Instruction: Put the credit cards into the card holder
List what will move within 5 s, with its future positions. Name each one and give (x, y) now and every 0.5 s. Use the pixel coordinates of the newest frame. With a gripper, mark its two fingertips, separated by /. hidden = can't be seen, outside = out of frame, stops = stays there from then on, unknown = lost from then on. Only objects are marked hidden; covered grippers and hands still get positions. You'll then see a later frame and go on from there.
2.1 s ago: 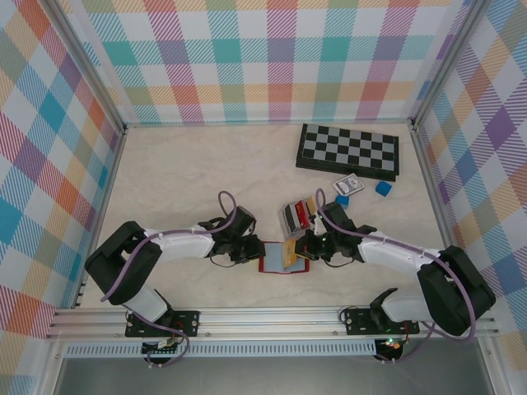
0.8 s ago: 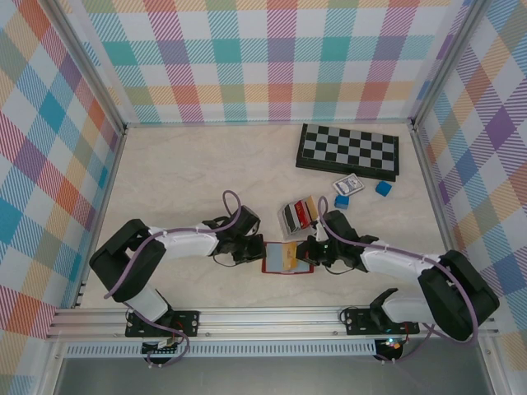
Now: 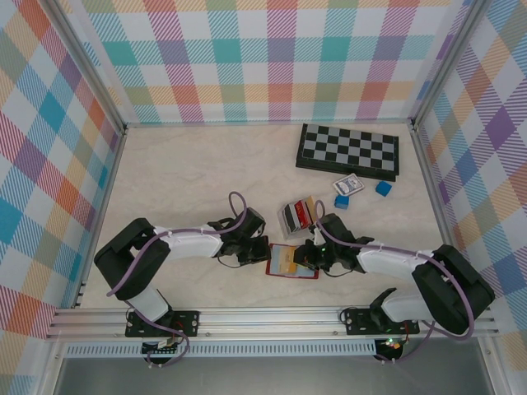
robot's right gripper: (292, 261)/(294, 262) (297, 264)/(298, 265) (290, 262)/(294, 263) (315, 261)/(321, 262) (302, 255)/(304, 255) (316, 260)/(320, 261) (327, 262)/(330, 263) (329, 262)/(332, 263) (335, 263)/(339, 264) (342, 268)/(346, 269) (342, 268)/(346, 268)

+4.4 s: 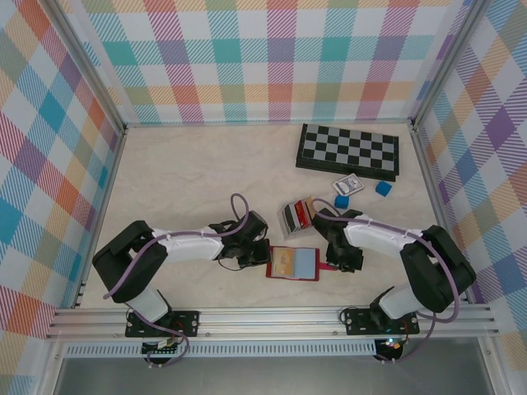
black credit card: (290, 218) (290, 218) (290, 218) (290, 218) (290, 219) (291, 219) (293, 219) (294, 220) (295, 219) (295, 212) (296, 192)
robot's left gripper: (268, 260)/(268, 260) (261, 260)/(261, 260) (259, 259)/(259, 259) (251, 257)/(258, 255) (252, 239)/(263, 235) (253, 231)/(264, 225) (244, 228)/(254, 221) (244, 228)/(254, 221) (244, 228)/(254, 221) (251, 226)/(262, 218) (275, 206)/(282, 195)
robot's right gripper: (343, 268)/(347, 269) (342, 268)/(346, 268) (335, 255)/(343, 256) (321, 225)/(331, 227) (304, 221)/(312, 221) (288, 215)/(297, 214) (291, 216)/(300, 213) (296, 214)/(300, 212) (298, 210)/(298, 210) (301, 208)/(301, 208) (303, 191)/(303, 191)

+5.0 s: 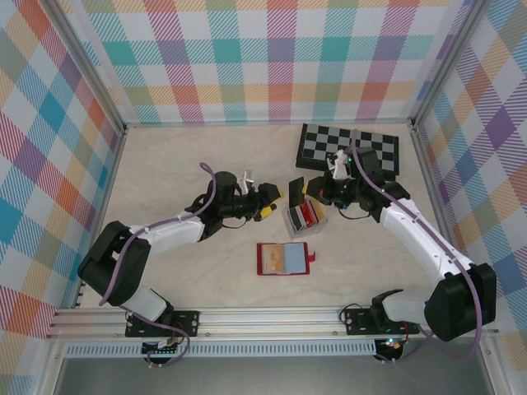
black credit card: (296, 192) (289, 207) (281, 223) (278, 243) (279, 253) (281, 255) (284, 256) (286, 258) (290, 259) (296, 261) (298, 262)
robot's left gripper: (275, 206)/(283, 195) (283, 194)/(285, 190) (276, 204)/(276, 204) (273, 247)/(273, 247) (275, 252)/(275, 252) (276, 253)/(276, 253) (280, 254)/(280, 254) (279, 257)/(279, 257) (284, 257)/(284, 257) (292, 259)/(293, 258) (289, 261)/(297, 261)
robot's right gripper: (303, 191)/(303, 191) (299, 189)/(299, 189) (302, 208)/(307, 212) (304, 249)/(318, 253) (306, 248)/(312, 250) (308, 252)/(318, 255) (313, 261)/(315, 262) stops

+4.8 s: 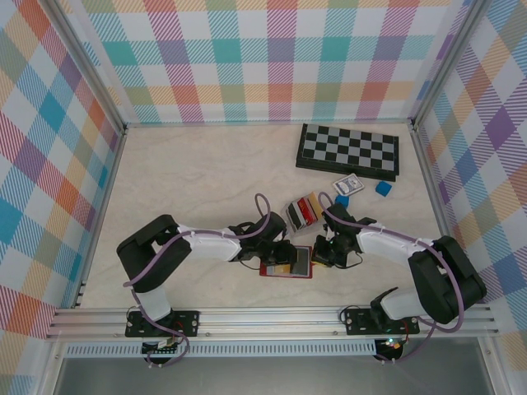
black credit card: (294, 216) (294, 216) (295, 217) (295, 217) (297, 220) (300, 219) (303, 216) (303, 211) (301, 205) stops
clear plastic box of cards: (303, 215) (303, 215) (303, 216) (303, 216) (306, 218) (310, 217) (313, 215) stops
robot's left gripper: (292, 261)/(296, 260) (280, 263)/(290, 262) (275, 245)/(289, 243) (259, 221)/(272, 212) (253, 224)/(266, 215) (253, 224)/(266, 215) (253, 224)/(266, 215) (262, 216)/(275, 206) (286, 197)/(292, 189) (292, 192)/(292, 192) (292, 197)/(295, 194)
robot's right gripper: (313, 261)/(314, 262) (314, 261)/(315, 262) (316, 228)/(326, 230) (294, 212)/(303, 210) (295, 214)/(304, 210) (299, 211)/(305, 208) (302, 209)/(303, 208) (303, 199)/(303, 199) stops

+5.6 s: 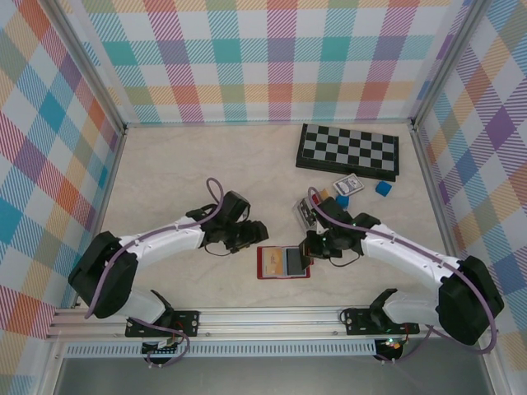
robot's left gripper: (249, 245)/(265, 238) (253, 258)/(265, 255) (255, 259)/(264, 257) stops

